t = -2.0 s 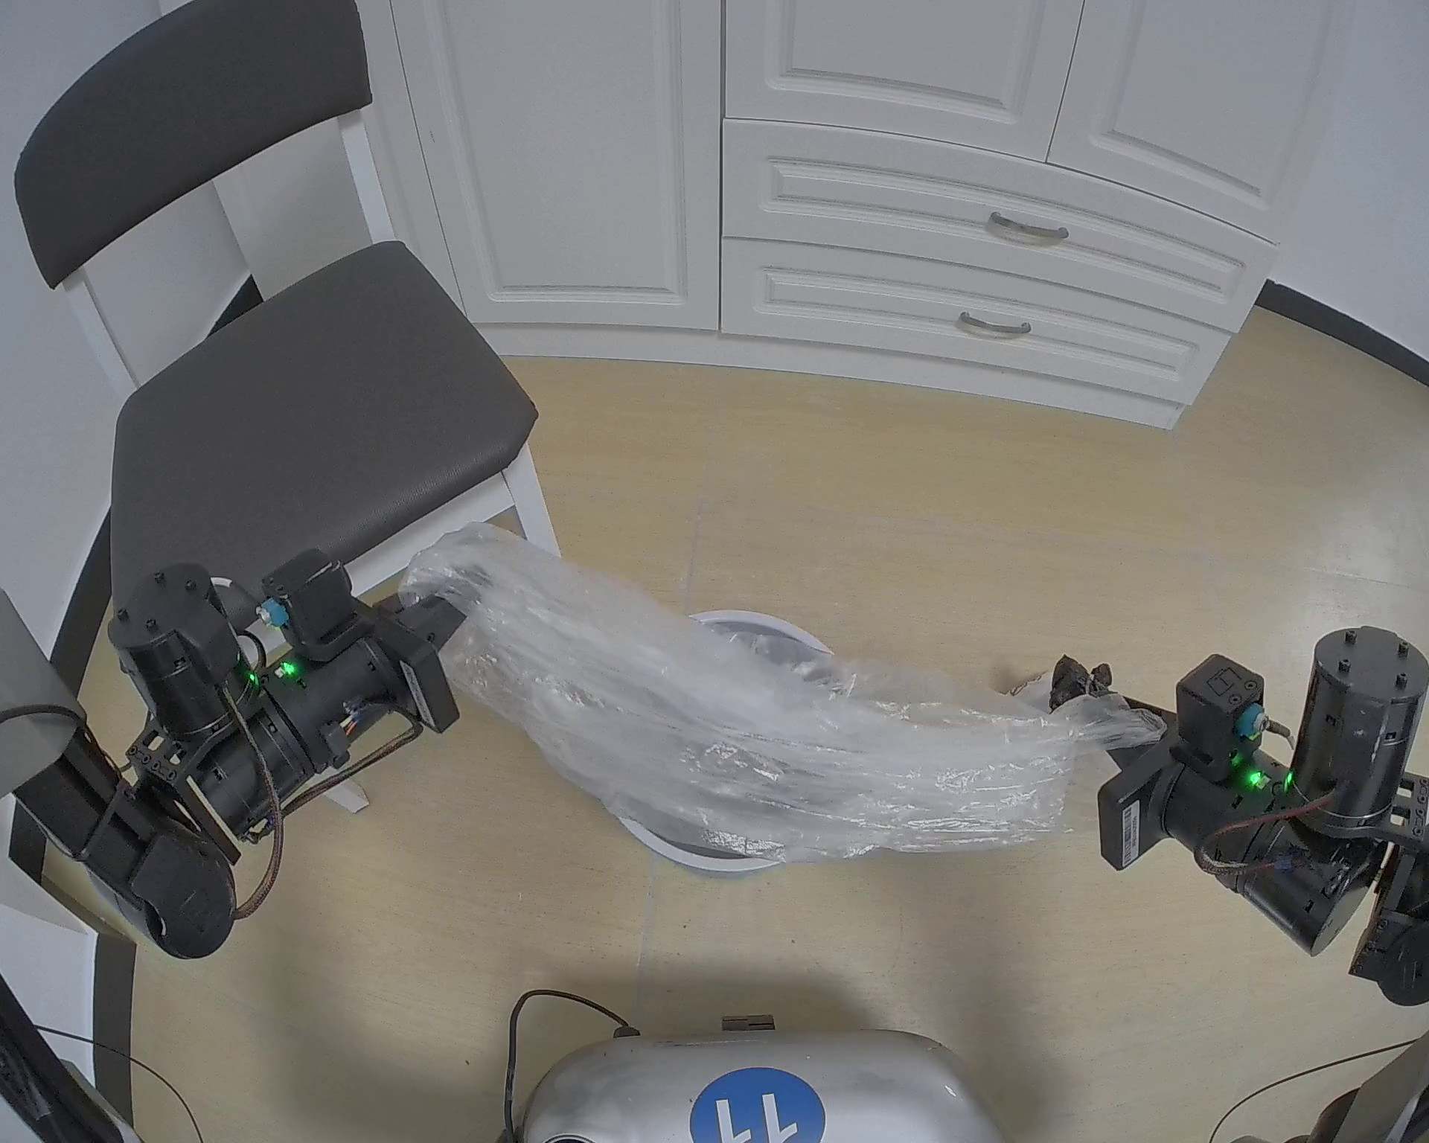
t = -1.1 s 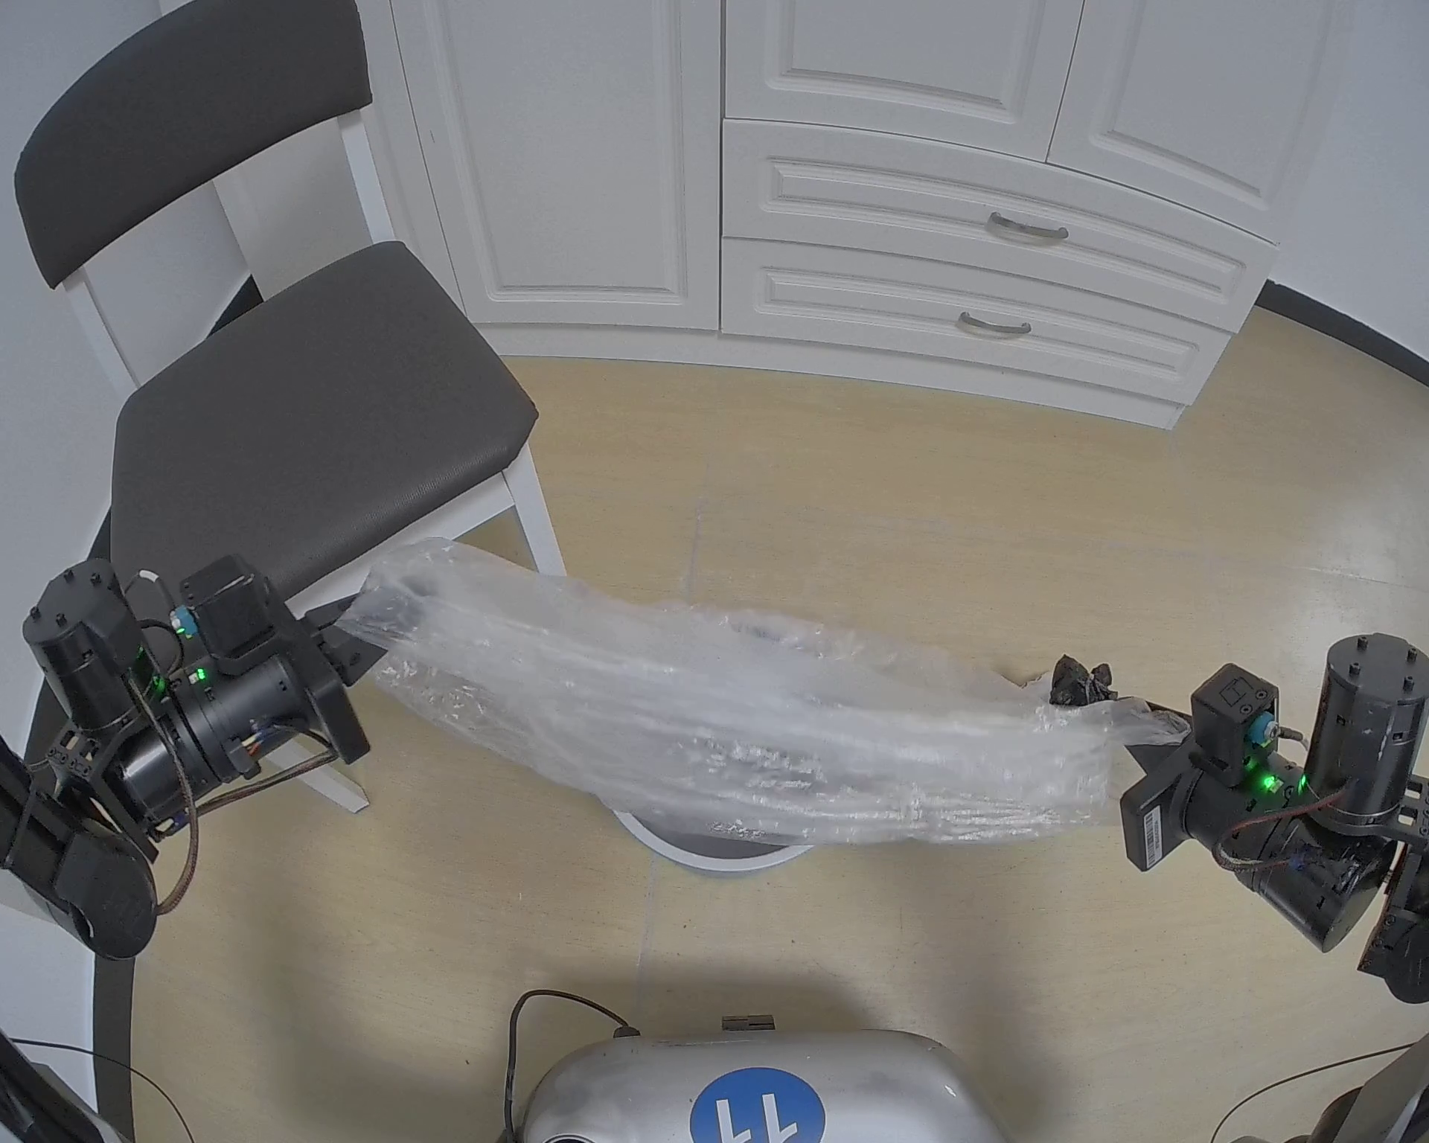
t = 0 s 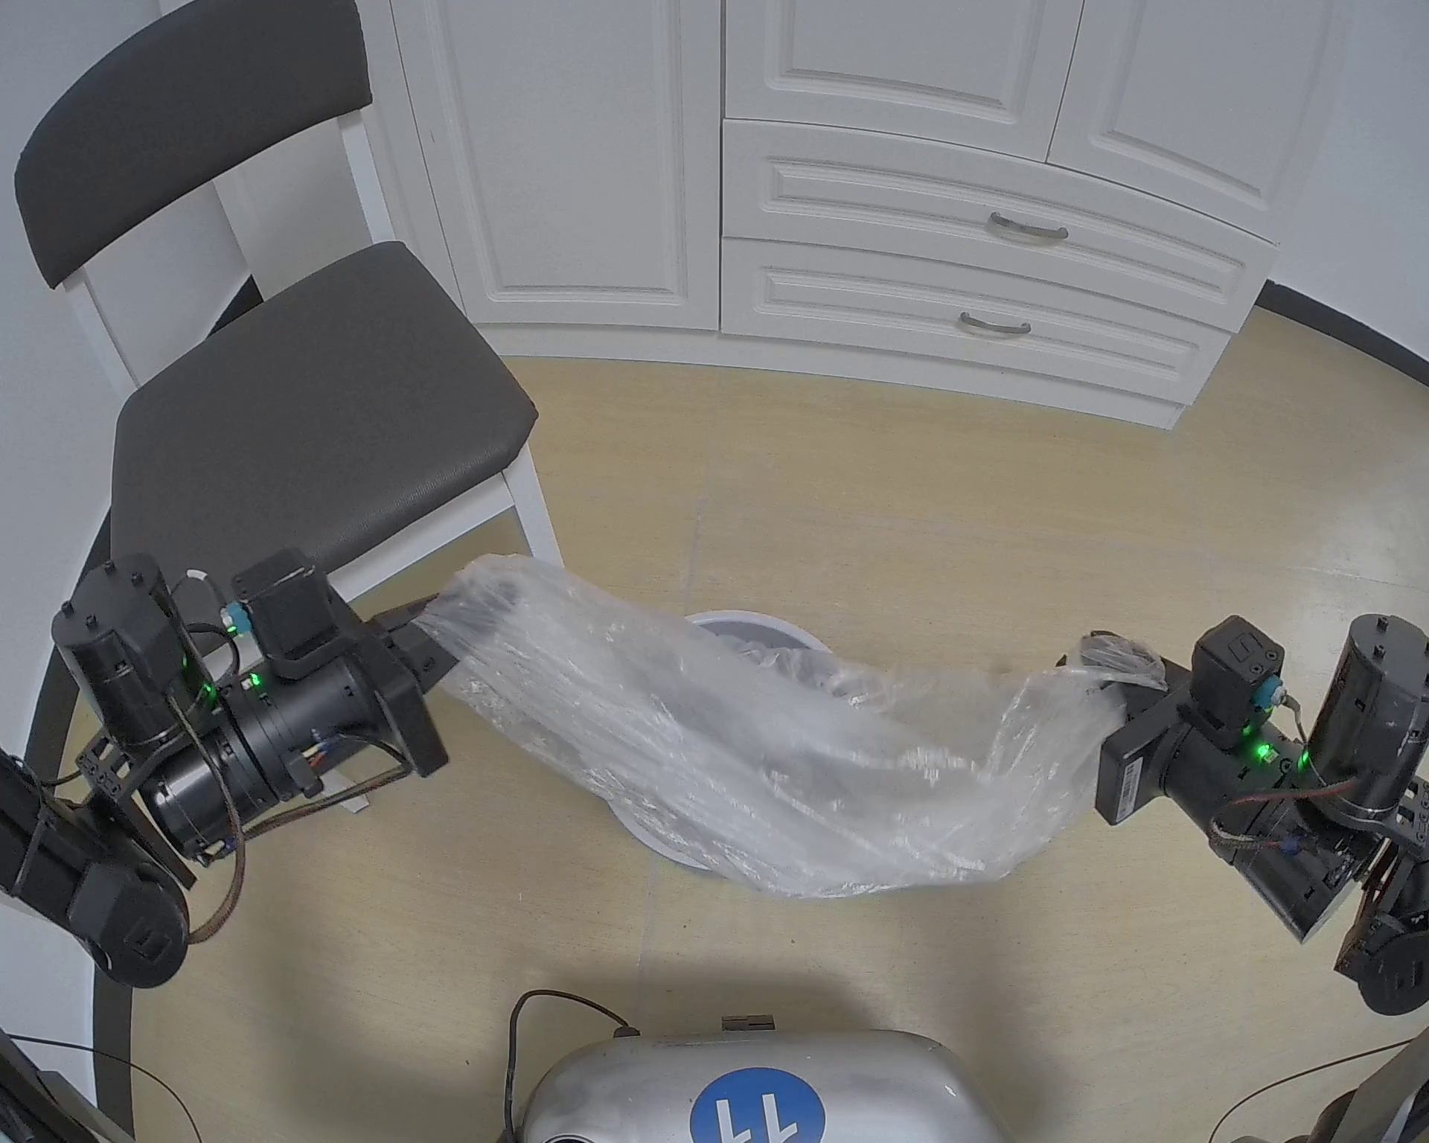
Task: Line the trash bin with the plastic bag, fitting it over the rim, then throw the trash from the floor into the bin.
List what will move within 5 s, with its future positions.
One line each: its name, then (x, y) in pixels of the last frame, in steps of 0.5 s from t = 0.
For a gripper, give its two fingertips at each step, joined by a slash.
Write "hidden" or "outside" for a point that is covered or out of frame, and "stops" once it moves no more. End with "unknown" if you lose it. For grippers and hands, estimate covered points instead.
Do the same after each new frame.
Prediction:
clear plastic bag: (782, 746) (793, 764) (770, 759) (742, 738) (727, 742) (714, 740) (684, 728) (727, 739) (747, 750) (750, 762) (735, 773)
robot's left gripper: (502, 588)/(508, 592) (683, 620)/(691, 623) (692, 611)/(699, 612) (659, 603)/(667, 604) (661, 629)/(668, 630) (645, 608)/(652, 608) (625, 581)/(632, 582) (672, 610)/(679, 610) (680, 642)/(685, 642) (628, 673)/(633, 673) (524, 772)/(529, 775)
robot's right gripper: (1091, 644)/(1097, 640) (899, 677)/(906, 674) (789, 675)/(796, 673) (771, 656)/(777, 655) (775, 668)/(781, 668) (749, 697)/(754, 697) (750, 725)/(756, 724) (835, 681)/(840, 681) (860, 677)/(866, 677) (877, 676)/(883, 676) (925, 686)/(931, 686)

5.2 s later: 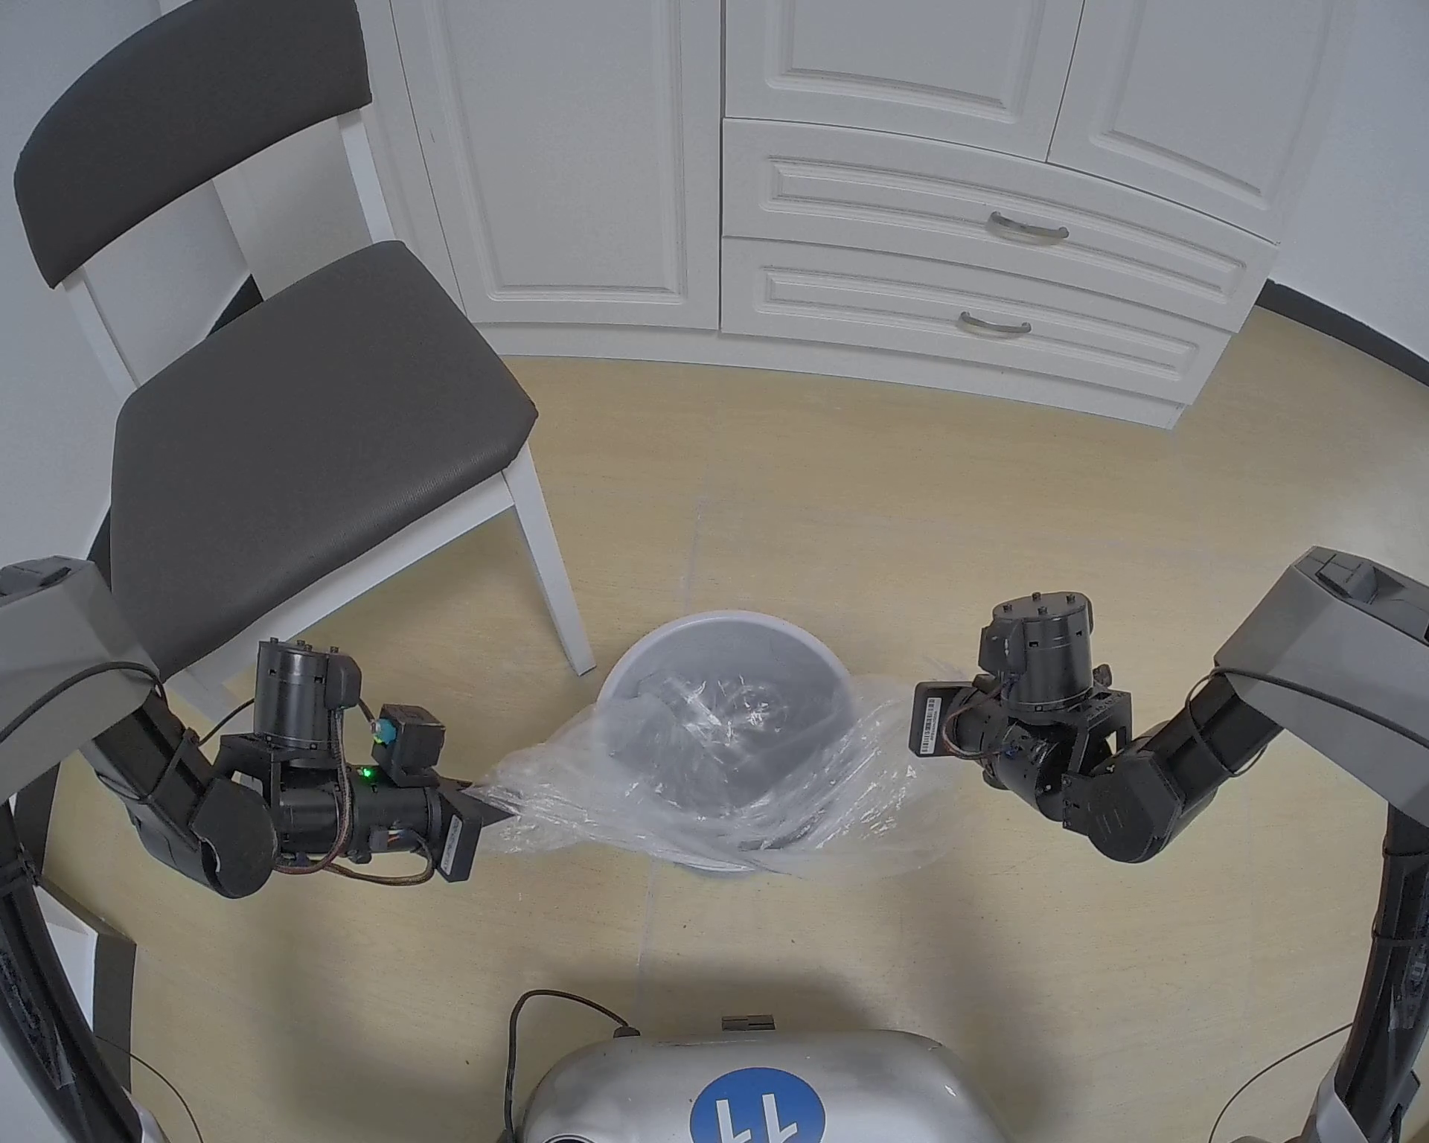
clear plastic bag: (728, 777) (728, 764) (732, 774) (737, 784) (741, 795) (750, 793) (759, 791) (764, 792) (767, 797) (784, 800) (804, 785)
robot's left gripper: (513, 799)/(517, 802) (498, 805)/(503, 809) (495, 812)/(499, 816) (515, 844)/(519, 848) (511, 806)/(515, 810) (542, 773)/(548, 775) (555, 771)/(560, 773) (557, 781)/(562, 783) (554, 772)/(559, 775) (554, 769)/(559, 772) (545, 778)/(550, 780)
robot's right gripper: (939, 688)/(944, 688) (981, 664)/(986, 664) (1008, 686)/(1013, 685) (1013, 759)/(1018, 757) (990, 778)/(995, 776) (986, 742)/(991, 742) (997, 747)/(1002, 745) (1015, 765)/(1020, 763) (979, 777)/(1024, 758) (1024, 802)/(1086, 741) (1079, 788)/(1133, 730)

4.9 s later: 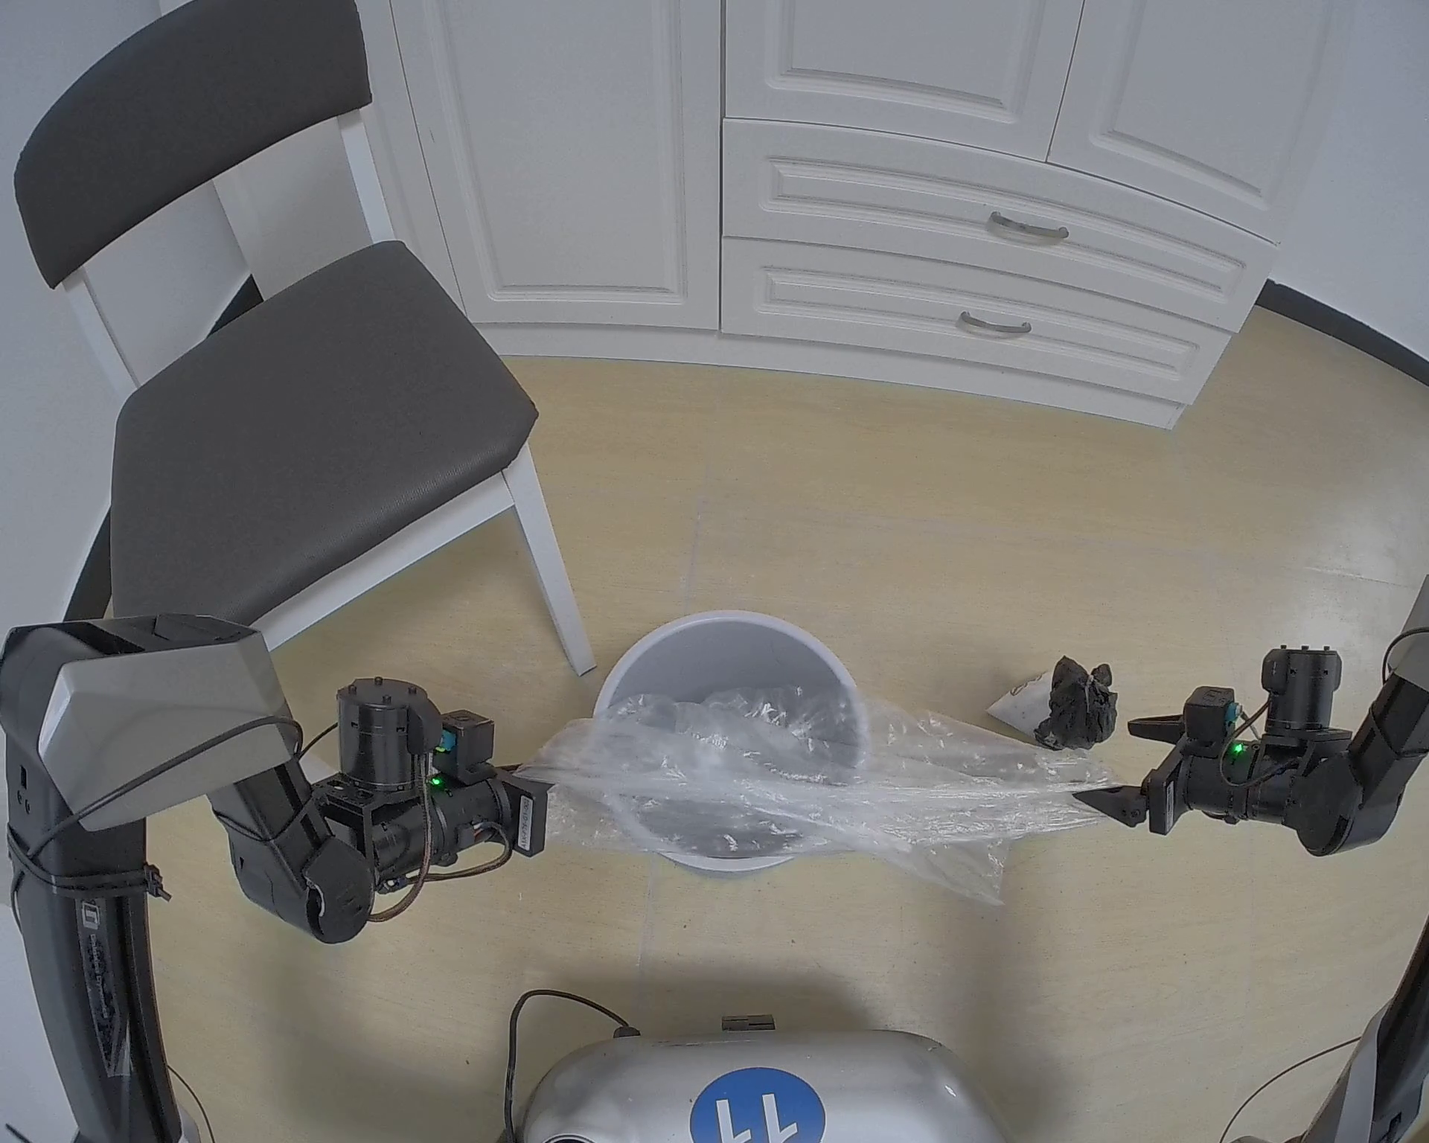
clear plastic bag: (804, 786) (806, 780) (808, 767) (805, 755) (794, 774) (783, 796) (777, 805) (769, 806) (756, 799) stops
robot's left gripper: (547, 772)/(552, 774) (533, 791)/(538, 793) (525, 789)/(530, 791) (522, 794)/(527, 797) (518, 796)/(523, 798) (525, 825)/(530, 827) (539, 845)/(545, 848) (530, 849)/(535, 851) (524, 808)/(529, 810) (505, 770)/(548, 786) (469, 754)/(561, 787)
robot's right gripper: (1079, 788)/(1133, 730) (1098, 776)/(1151, 722) (1111, 744)/(1164, 699) (1142, 704)/(1190, 674) (1169, 685)/(1202, 663) (1065, 705)/(1133, 676) (958, 799)/(1043, 735) (899, 888)/(988, 802) (805, 902)/(905, 809) (731, 933)/(814, 823) (711, 902)/(780, 793)

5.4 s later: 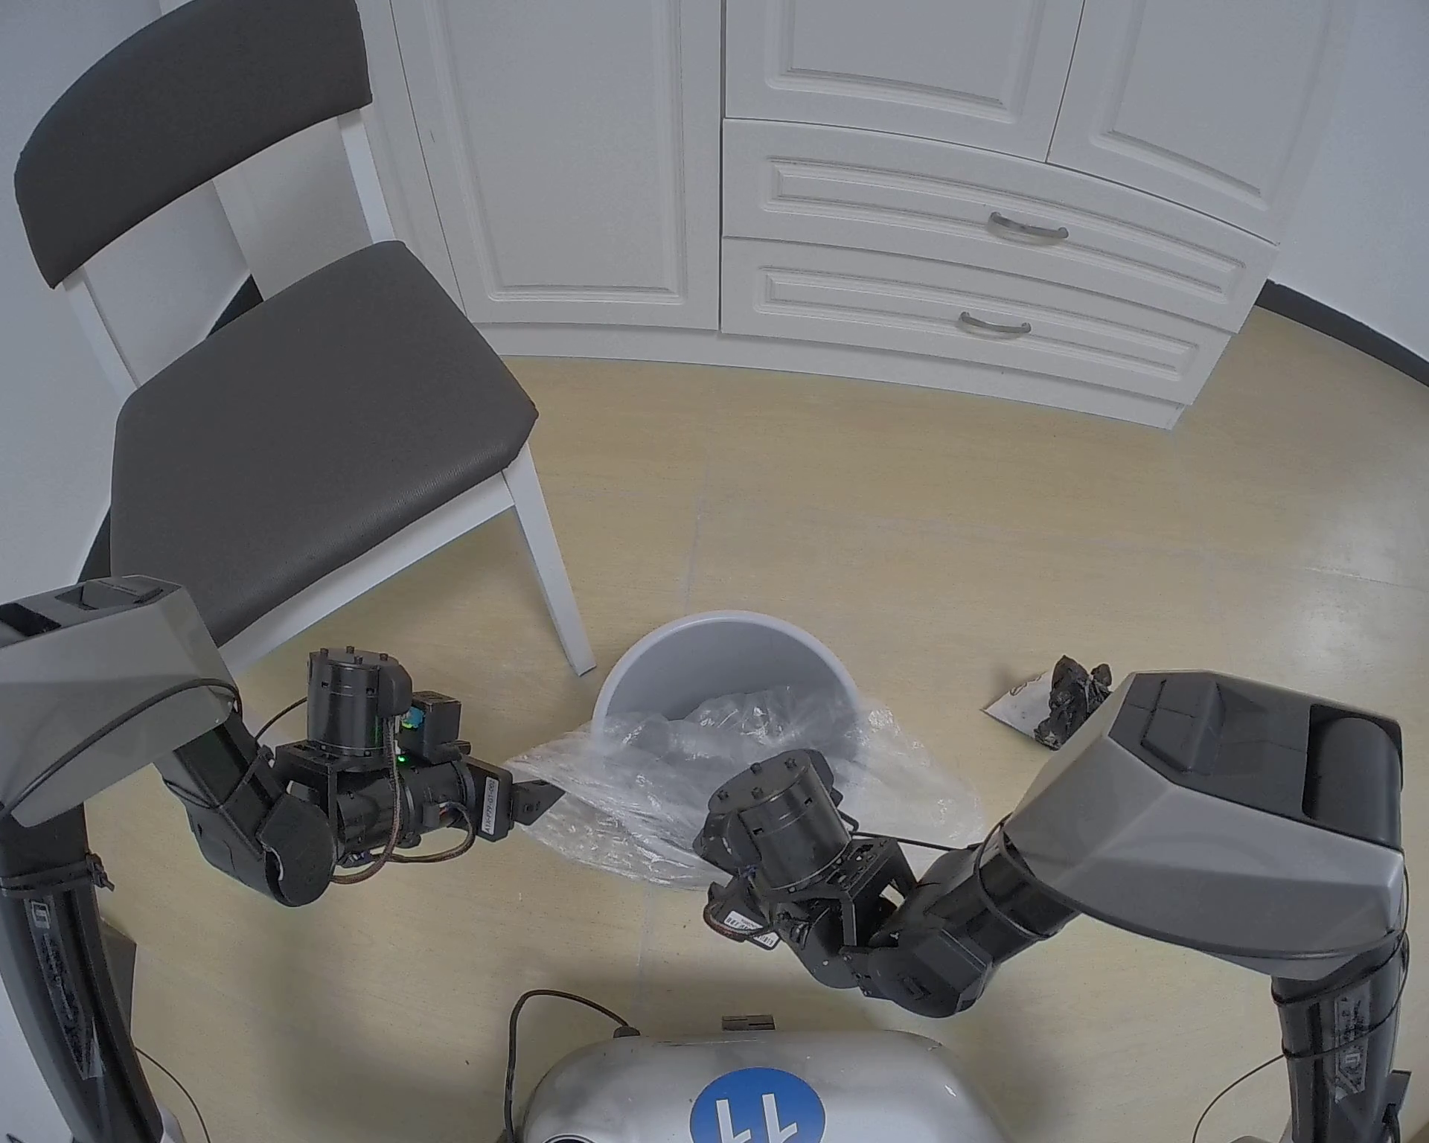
clear plastic bag: (748, 795) (761, 772) (765, 775) (761, 779) (756, 781) (761, 777) (762, 775) (758, 775) (744, 775) (738, 751) (725, 728)
robot's left gripper: (466, 751)/(558, 784) (464, 751)/(556, 784) (464, 755)/(556, 788) (464, 754)/(556, 788) (460, 752)/(552, 785) (461, 753)/(552, 786) (460, 755)/(552, 788) (460, 755)/(551, 788) (460, 756)/(552, 789) (443, 764)/(533, 804) (436, 765)/(527, 806)
robot's right gripper: (720, 883)/(787, 786) (773, 768)/(777, 763) (773, 837)/(777, 831) (717, 903)/(776, 809) (721, 847)/(793, 750) (760, 795)/(764, 790) (712, 897)/(779, 792) (761, 809)/(770, 796) (757, 730)/(761, 725) (743, 604)/(748, 600) (705, 529)/(711, 526)

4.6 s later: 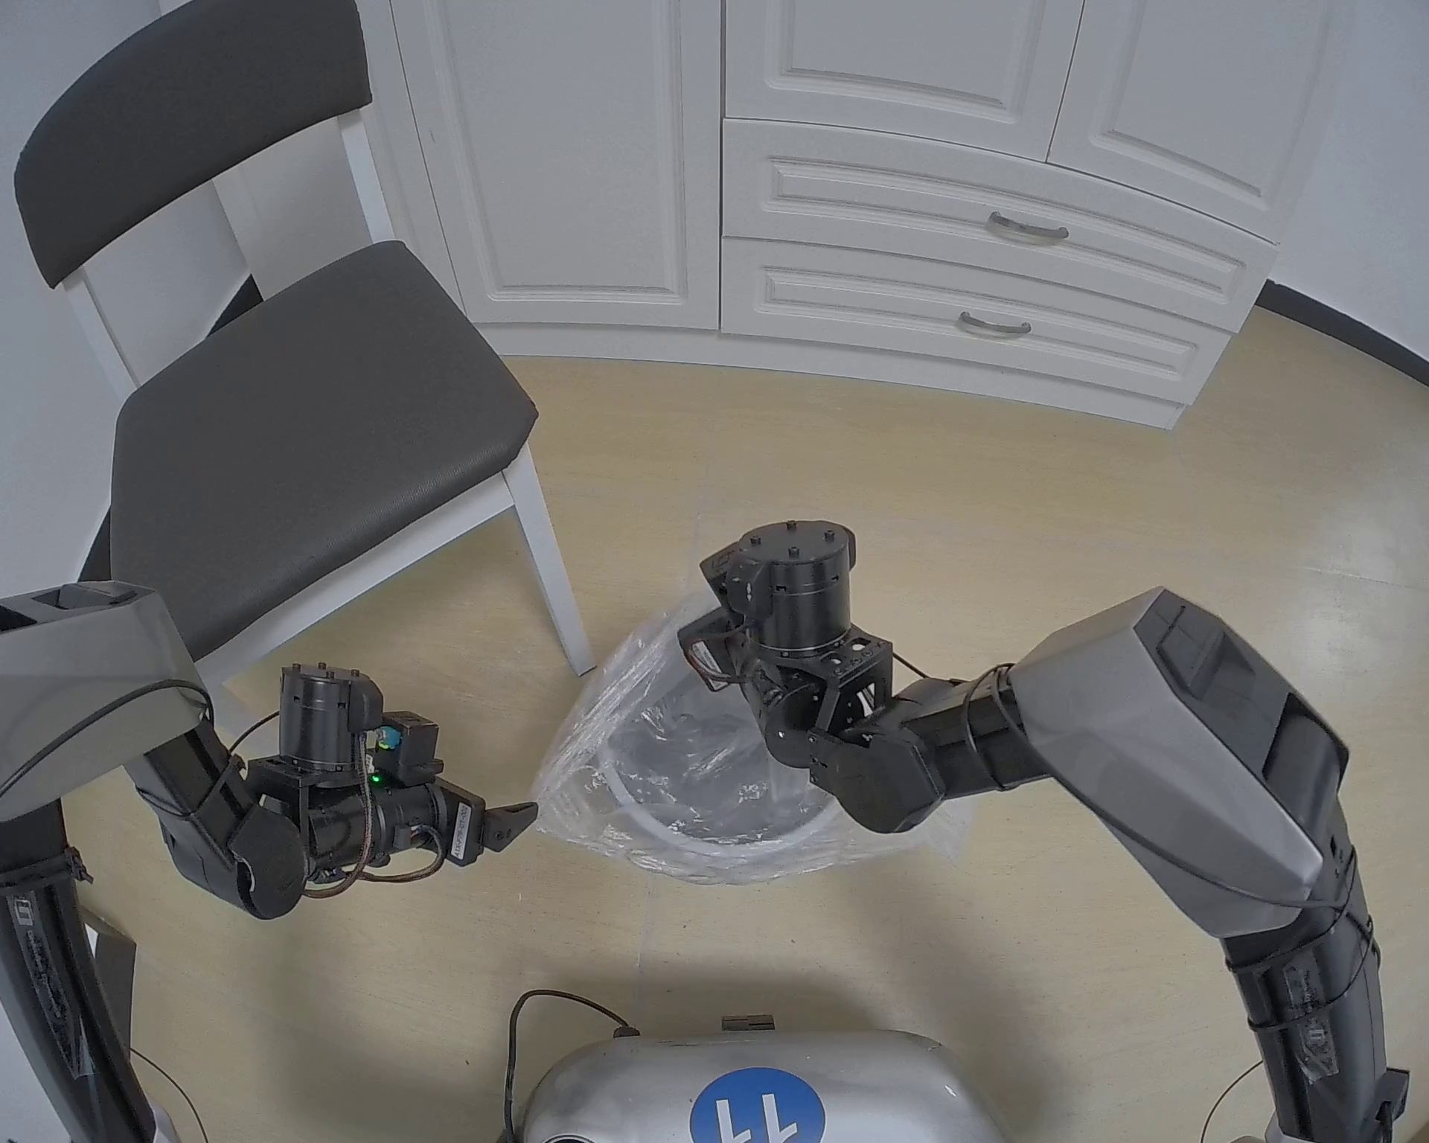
clear plastic bag: (737, 746) (725, 729) (723, 730) (721, 730) (720, 727) (727, 710) (730, 697) (723, 701) (734, 720) (744, 737) (737, 737)
robot's left gripper: (439, 770)/(529, 811) (437, 757)/(529, 795) (439, 755)/(532, 792) (447, 753)/(541, 794) (451, 746)/(547, 790) (448, 741)/(544, 783) (449, 742)/(544, 784) (451, 731)/(547, 773) (454, 732)/(550, 773) (478, 731)/(577, 769) (514, 666)/(611, 697)
robot's right gripper: (736, 577)/(741, 574) (698, 531)/(704, 529) (641, 590)/(745, 533) (719, 664)/(827, 580) (793, 749)/(889, 666) (800, 626)/(899, 568) (779, 508)/(883, 474) (744, 506)/(854, 473) (747, 599)/(860, 535) (738, 570)/(861, 499) (848, 813)/(946, 718)

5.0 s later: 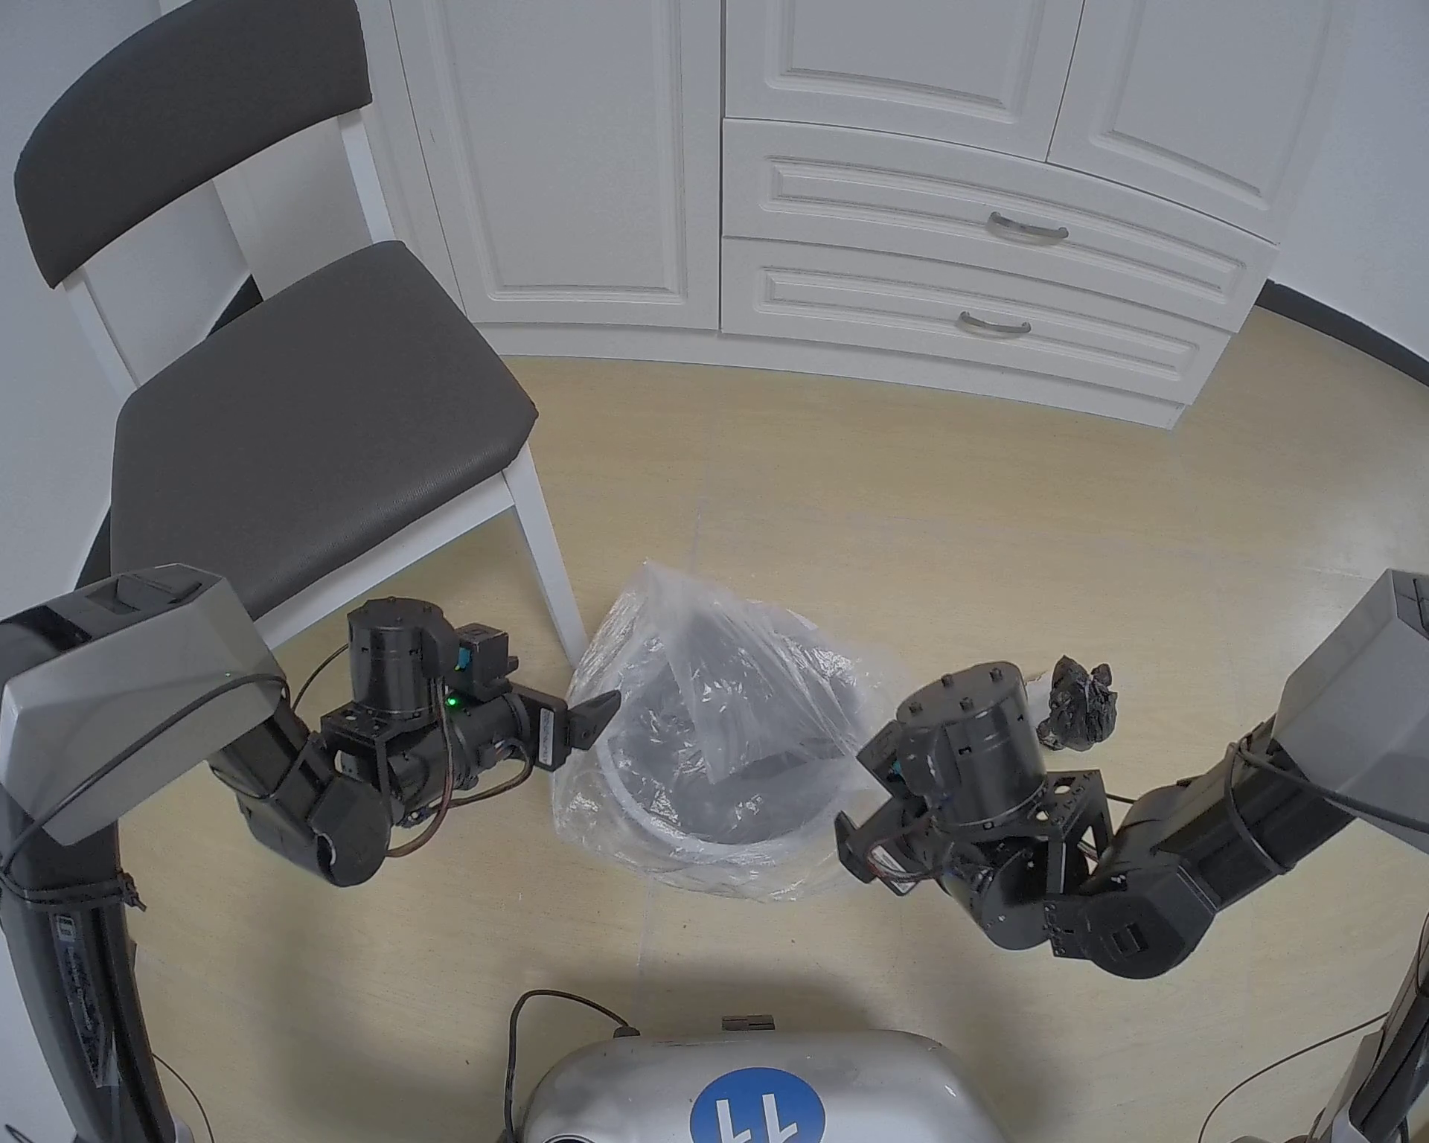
robot's left gripper: (514, 666)/(611, 697) (544, 627)/(639, 653) (531, 582)/(625, 590) (500, 576)/(595, 579) (492, 590)/(584, 592) (494, 626)/(582, 629) (498, 675)/(584, 680) (460, 674)/(551, 681) (480, 732)/(569, 752) (510, 744)/(594, 762) (521, 744)/(602, 757)
robot's right gripper: (848, 813)/(946, 718) (889, 768)/(993, 692) (905, 629)/(1012, 582) (864, 564)/(970, 535) (857, 550)/(959, 534) (858, 575)/(956, 562) (860, 581)/(957, 567) (859, 593)/(960, 565) (895, 628)/(998, 586) (941, 629)/(1044, 597) (939, 686)/(1037, 651)

